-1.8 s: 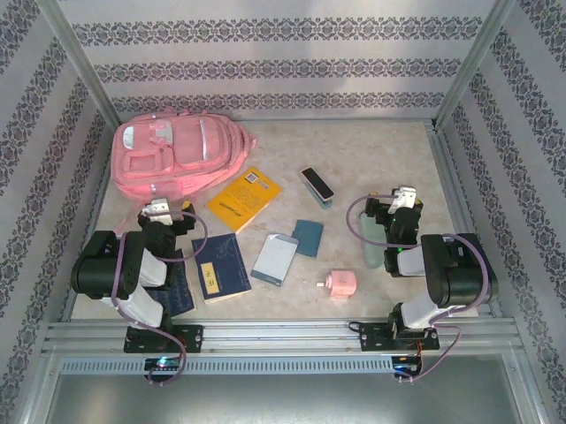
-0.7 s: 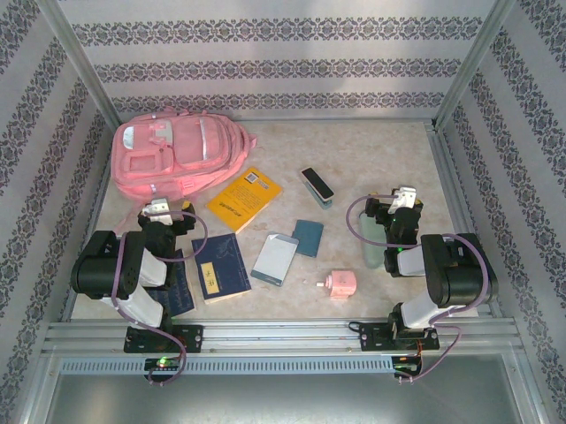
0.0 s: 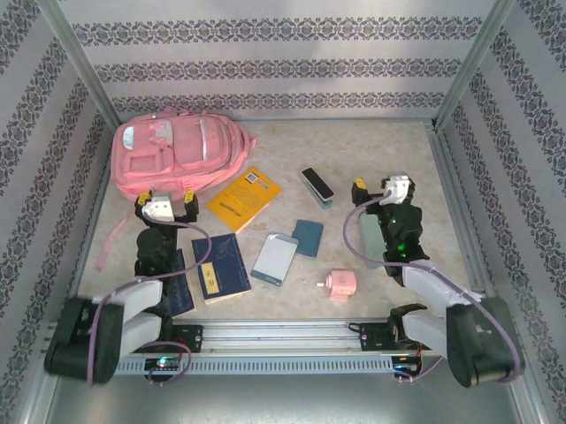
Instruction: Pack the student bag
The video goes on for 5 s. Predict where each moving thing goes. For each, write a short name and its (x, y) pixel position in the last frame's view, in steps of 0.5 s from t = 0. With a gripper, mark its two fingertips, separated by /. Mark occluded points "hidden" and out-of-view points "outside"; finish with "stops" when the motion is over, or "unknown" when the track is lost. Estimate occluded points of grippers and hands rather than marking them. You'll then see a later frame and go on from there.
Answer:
pink backpack: (180, 155) (180, 155) (180, 155) (180, 155) (180, 155) (180, 155) (180, 154) (192, 160) (224, 175) (256, 190) (275, 198)
robot's left gripper: (152, 191)/(187, 190) (180, 160)/(218, 163) (188, 205)/(223, 206) (176, 205)/(207, 194) (200, 146)/(228, 139) (200, 151)/(222, 147) (209, 150)/(209, 150) (210, 133)/(210, 132) (257, 153)/(257, 154) (265, 210)/(265, 210) (241, 174)/(252, 181)
robot's right gripper: (361, 178)/(394, 176) (314, 164)/(350, 156) (343, 208)/(373, 218) (337, 222)/(364, 230) (331, 227)/(354, 235) (333, 231)/(356, 239) (334, 229)/(355, 235) (335, 223)/(355, 230) (344, 211)/(363, 219) (343, 202)/(363, 212) (332, 207)/(353, 218)

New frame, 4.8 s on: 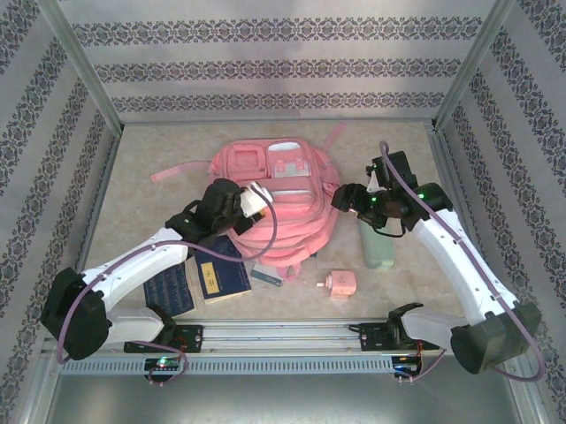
pink backpack: (275, 199) (275, 198) (276, 197) (276, 197) (276, 197) (273, 195) (266, 189) (261, 192) stops
small teal wallet: (307, 238) (307, 238) (307, 238) (307, 238) (307, 238) (306, 240) (304, 247) (303, 251) stops
robot's left gripper: (253, 196)/(261, 208) (231, 194)/(245, 194) (254, 213)/(268, 198) (270, 217)/(282, 199) (274, 213)/(274, 212) (266, 209)/(266, 209) (250, 178)/(250, 178) (238, 194)/(238, 194) (237, 198)/(237, 198) (238, 204)/(238, 204) (239, 206)/(239, 206)
robot's right gripper: (335, 203)/(356, 214) (330, 211)/(350, 223) (348, 211)/(366, 223) (356, 216)/(374, 228) (359, 216)/(377, 227) (356, 213)/(374, 221) (323, 213)/(337, 207) (322, 229)/(332, 223) (315, 237)/(323, 226) stops

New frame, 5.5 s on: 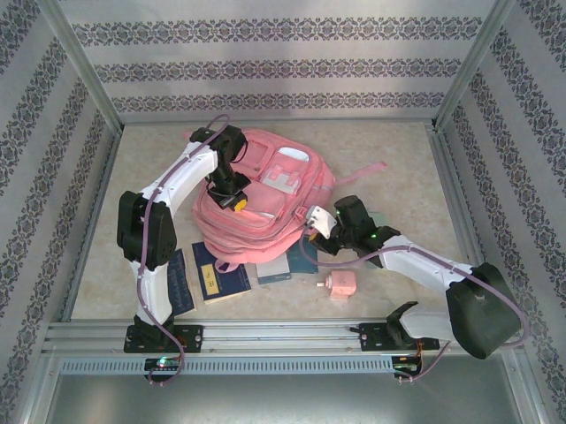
robot's left gripper: (240, 209)/(240, 209) (240, 211)/(241, 211) (241, 210)/(241, 210) (241, 210)/(241, 210) (241, 210)/(241, 210) (241, 211)/(241, 211) (242, 207)/(242, 207) (244, 204)/(245, 204) (246, 207)/(246, 207) (247, 203)/(247, 203) (255, 197)/(255, 197)
robot's right gripper: (312, 237)/(316, 229) (310, 239)/(316, 228) (323, 218)/(335, 211) (307, 229)/(320, 230) (304, 232)/(315, 234) (309, 230)/(312, 231) (311, 236)/(312, 236) (302, 242)/(303, 241) (280, 253)/(283, 250) (271, 249)/(272, 248) (296, 222)/(296, 222)

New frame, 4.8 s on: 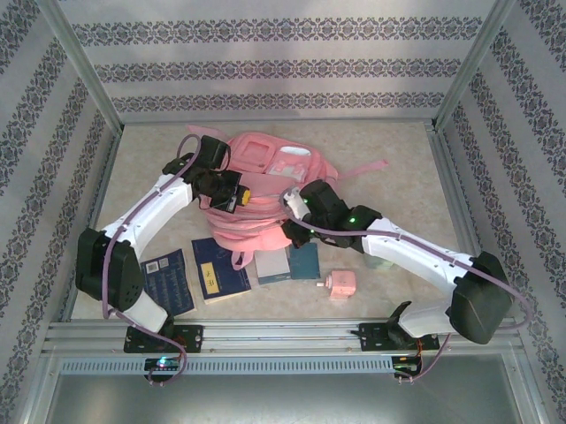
robot's left gripper: (248, 199)/(248, 199) (267, 194)/(268, 192) (266, 195)/(280, 200) (264, 201)/(279, 218) (268, 202)/(282, 218) (270, 204)/(283, 219) (276, 208)/(276, 208) (282, 206)/(282, 206) (282, 200)/(283, 200) (283, 184)/(284, 184) (284, 171)/(284, 171)
robot's right gripper: (285, 227)/(285, 226) (311, 216)/(311, 216) (315, 221)/(316, 221) (314, 223)/(314, 222) (314, 223)/(315, 222) (314, 223)/(314, 222) (314, 222)/(315, 221) (310, 227)/(311, 227) (307, 234)/(307, 233) (302, 238)/(302, 237) (285, 229)/(286, 228)

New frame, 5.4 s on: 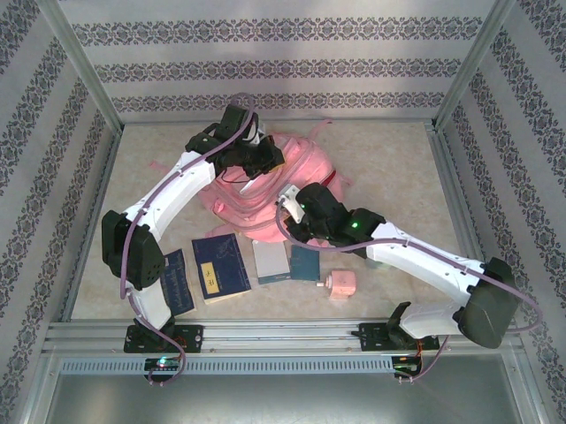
pink backpack: (270, 188) (270, 186) (271, 184) (272, 181) (272, 179) (270, 178) (270, 176) (271, 175) (271, 176) (272, 178) (273, 180)
robot's left gripper: (284, 163)/(284, 163) (285, 155)/(285, 155) (283, 151)/(283, 150) (282, 144)/(282, 144) (282, 142)/(282, 141) (279, 141)/(279, 141) (270, 134)/(270, 133) (269, 131)/(269, 131) (269, 132)/(269, 131) (268, 131)/(268, 131) (272, 135)/(272, 134)
robot's right gripper: (288, 219)/(289, 218) (287, 215)/(287, 214) (273, 224)/(273, 223) (265, 226)/(265, 225) (255, 225)/(256, 224) (251, 221)/(251, 221) (280, 214)/(281, 213) (272, 225)/(272, 224) (262, 235)/(263, 233) (248, 238)/(250, 235) (243, 244)/(251, 230)

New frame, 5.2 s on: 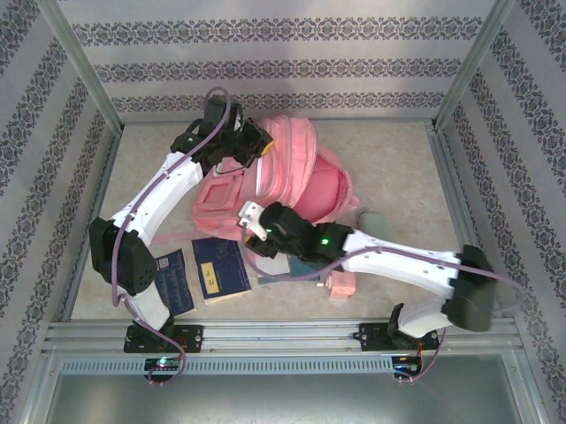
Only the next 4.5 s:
pink backpack: (273, 181) (266, 190) (266, 192) (266, 192) (265, 191) stops
robot's left gripper: (271, 143)/(271, 142) (268, 151)/(268, 151) (268, 152)/(268, 152) (259, 150)/(274, 141) (270, 155)/(294, 154) (272, 158)/(286, 158) (281, 160)/(281, 160) (268, 145)/(269, 145) (266, 142)/(267, 142) (270, 145)/(271, 145)
robot's right gripper: (248, 237)/(259, 220) (301, 214)/(315, 205) (315, 194)/(316, 194) (282, 167)/(282, 169) (274, 161)/(275, 163) (271, 162)/(271, 163) (272, 166)/(272, 167) (301, 182)/(310, 186) (328, 255)/(351, 254) (331, 283)/(365, 280)

